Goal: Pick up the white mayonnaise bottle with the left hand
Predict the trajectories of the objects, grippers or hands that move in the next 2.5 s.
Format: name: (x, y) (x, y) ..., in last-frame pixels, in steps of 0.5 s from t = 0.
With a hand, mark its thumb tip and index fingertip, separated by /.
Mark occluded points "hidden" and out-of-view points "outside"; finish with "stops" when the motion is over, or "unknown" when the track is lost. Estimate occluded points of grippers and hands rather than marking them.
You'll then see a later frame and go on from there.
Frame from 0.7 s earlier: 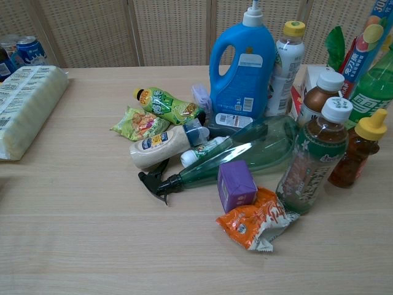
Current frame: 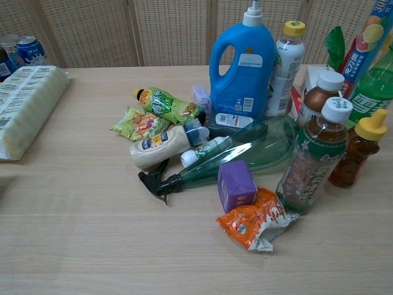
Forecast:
white mayonnaise bottle with blue cap: (168, 144) (168, 144) (169, 145) (170, 141) (154, 107) (117, 51)
light green snack bag: (141, 125) (141, 125) (143, 126) (148, 128) (147, 130) (147, 131)
five-fingered robot hand: outside (74, 156)/(94, 99) (133, 160)/(146, 119) (158, 159)/(164, 131) (147, 127)/(149, 99) (108, 74)/(109, 41)

